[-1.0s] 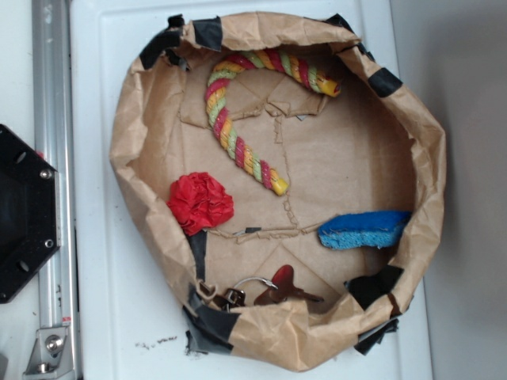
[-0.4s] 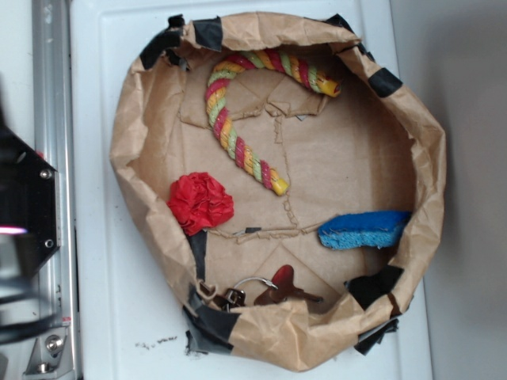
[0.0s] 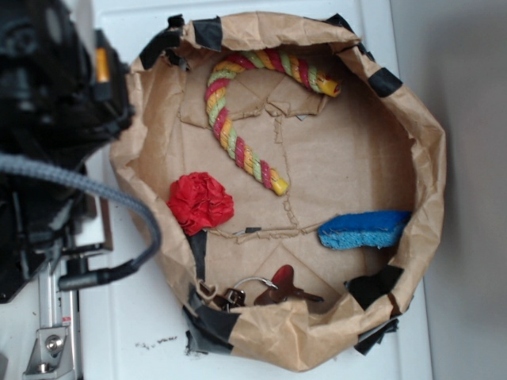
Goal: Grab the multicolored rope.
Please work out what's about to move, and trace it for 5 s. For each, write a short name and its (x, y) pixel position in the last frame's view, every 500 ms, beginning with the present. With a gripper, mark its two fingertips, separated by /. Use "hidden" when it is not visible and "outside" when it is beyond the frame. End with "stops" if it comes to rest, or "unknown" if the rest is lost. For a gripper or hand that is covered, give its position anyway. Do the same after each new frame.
robot's right gripper: (82, 123)/(93, 239) (90, 122)/(102, 238) (240, 96)/(297, 166) (236, 75)/(298, 127) (208, 58)/(271, 107) (208, 49)/(269, 99) (213, 80)/(279, 109) (196, 104)/(263, 131) (180, 102)/(244, 132) (220, 103)/(282, 130) (231, 104)/(273, 128)

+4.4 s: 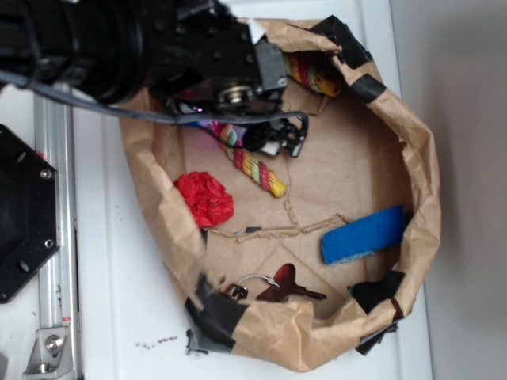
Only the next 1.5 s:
multicolored rope: (252, 111) (256, 111) (260, 112) (265, 112)
red crumpled paper: (200, 203) (196, 204) (192, 205) (188, 206)
robot's right gripper: (208, 104)/(270, 132) (232, 102)/(279, 128) (234, 106)/(262, 126) (243, 97)/(263, 125)

